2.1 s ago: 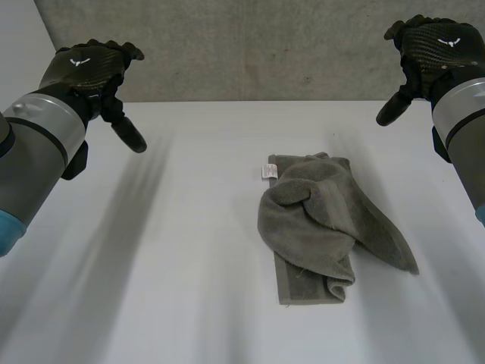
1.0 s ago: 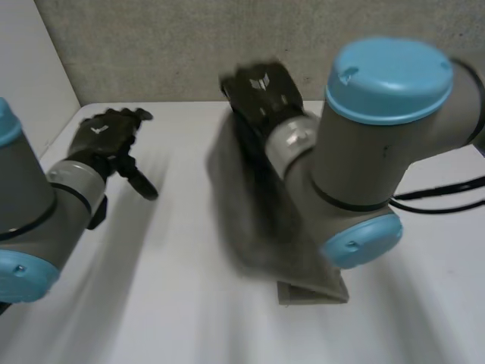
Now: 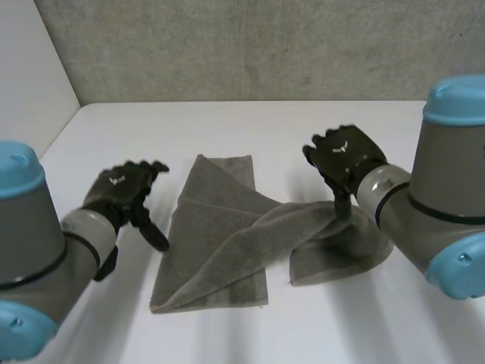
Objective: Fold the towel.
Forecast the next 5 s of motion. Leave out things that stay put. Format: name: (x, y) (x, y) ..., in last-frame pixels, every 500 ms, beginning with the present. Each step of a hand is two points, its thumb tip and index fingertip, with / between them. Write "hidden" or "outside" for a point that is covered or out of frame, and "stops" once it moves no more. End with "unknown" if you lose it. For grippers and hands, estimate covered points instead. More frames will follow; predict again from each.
gray towel: (255, 240) (258, 242) (269, 235) (273, 203) (263, 163) (256, 208) (254, 218) (255, 217) (258, 213) (270, 188) (286, 164)
left hand: (164, 247)/(166, 169) (180, 301)/(190, 236) (197, 280)/(205, 240) (195, 226)/(202, 197) (178, 155)/(183, 131) (167, 212)/(177, 184) (161, 230)/(175, 193) (156, 237)/(169, 201) (153, 238)/(160, 209) (159, 209)/(165, 182) (160, 169)/(169, 145)
right hand: (343, 216)/(308, 159) (304, 228)/(267, 188) (292, 226)/(267, 207) (288, 183)/(269, 166) (285, 147)/(266, 131) (307, 207)/(284, 178) (329, 216)/(305, 178) (326, 217)/(310, 191) (340, 202)/(325, 182) (363, 158)/(348, 139) (388, 117)/(376, 98)

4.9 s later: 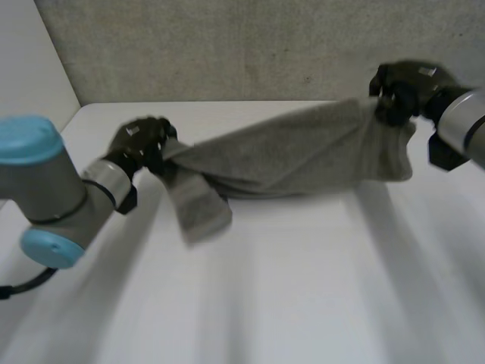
gray towel: (286, 159) (284, 182) (246, 38) (223, 144) (226, 183) (243, 174) (255, 163) (263, 155) (249, 162) (235, 169) (232, 176)
left hand: (163, 169)/(171, 146) (151, 168)/(158, 141) outside (134, 203)/(144, 186) (135, 204)/(144, 187) (122, 184)/(130, 168) (100, 152)/(109, 136) (85, 131)/(94, 115) (97, 154)/(107, 138) (109, 178)/(120, 161) (120, 186)/(131, 169)
right hand: (386, 116)/(376, 96) (396, 122)/(378, 105) outside (309, 209)/(294, 189) (352, 196)/(340, 177) (393, 173)/(381, 154) (413, 147)/(397, 128) (420, 132)/(401, 113) (378, 161)/(360, 144) (335, 191)/(319, 175) (321, 202)/(306, 188)

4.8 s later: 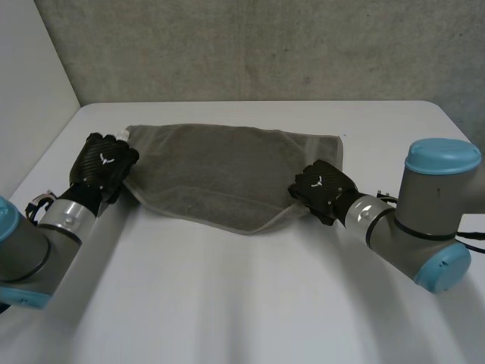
gray towel: (227, 173) (238, 181) (249, 189) (255, 186) (252, 188) (252, 151) (250, 11) (235, 160) (242, 180) (250, 201) (259, 206)
left hand: (117, 193)/(127, 175) (126, 175)/(136, 159) (135, 158)/(145, 144) (137, 143)/(147, 130) (112, 154)/(121, 141) (107, 114)/(117, 100) outside (120, 182)/(128, 168) (113, 185)/(120, 173) (107, 189)/(112, 178) (111, 199)/(115, 190)
right hand: (310, 209)/(295, 194) (336, 193)/(322, 178) (363, 177)/(348, 162) (376, 158)/(361, 143) (394, 172)/(375, 156) (386, 106)/(370, 89) outside (339, 173)/(324, 161) (368, 194)/(350, 179) (397, 215)/(377, 197) (405, 253)/(383, 231)

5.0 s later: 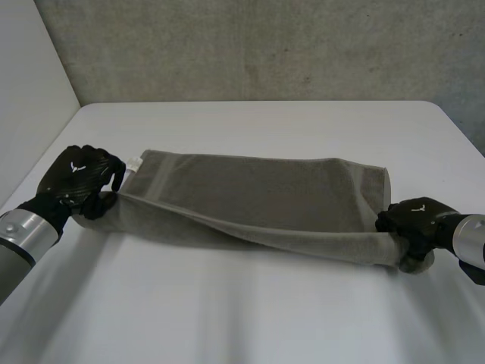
gray towel: (259, 206) (255, 205) (249, 211) (254, 227) (259, 225) (265, 218) (273, 212) (281, 210) (263, 139) (231, 23) (226, 173)
left hand: (111, 199)/(115, 190) (114, 202)/(118, 193) (96, 172)/(99, 161) (120, 262)/(151, 181) (135, 315)/(171, 247) (144, 319)/(177, 268) (141, 276)/(159, 249) (129, 224)/(136, 211) (104, 99)/(110, 87) outside (119, 202)/(124, 190)
right hand: (405, 253)/(383, 231) (418, 237)/(396, 217) (462, 193)/(440, 173) (436, 211)/(418, 193) (426, 205)/(412, 189) (430, 212)/(418, 197) (433, 202)/(422, 185) (450, 210)/(434, 194) outside outside (341, 184)/(325, 168)

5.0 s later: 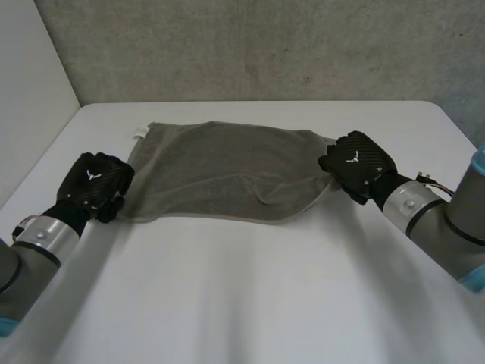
gray towel: (226, 173) (238, 192) (257, 186) (262, 188) (267, 190) (277, 213) (277, 215) (277, 210) (283, 210) (297, 210) (312, 211)
left hand: (119, 202)/(124, 190) (103, 209)/(114, 168) (127, 247)/(152, 202) (125, 221)/(140, 193) (124, 194)/(129, 185) (116, 187)/(122, 177) (147, 170)/(153, 160) (161, 169)/(174, 133) (158, 183)/(177, 118) (147, 195)/(161, 124) (135, 206)/(144, 130)
right hand: (341, 184)/(325, 168) (405, 201)/(384, 183) (416, 187)/(404, 168) (422, 199)/(407, 182) (427, 212)/(411, 195) (431, 222)/(409, 204) (415, 203)/(398, 185) (411, 183)/(392, 144) (410, 167)/(388, 115) (401, 151)/(383, 113) (392, 135)/(379, 111)

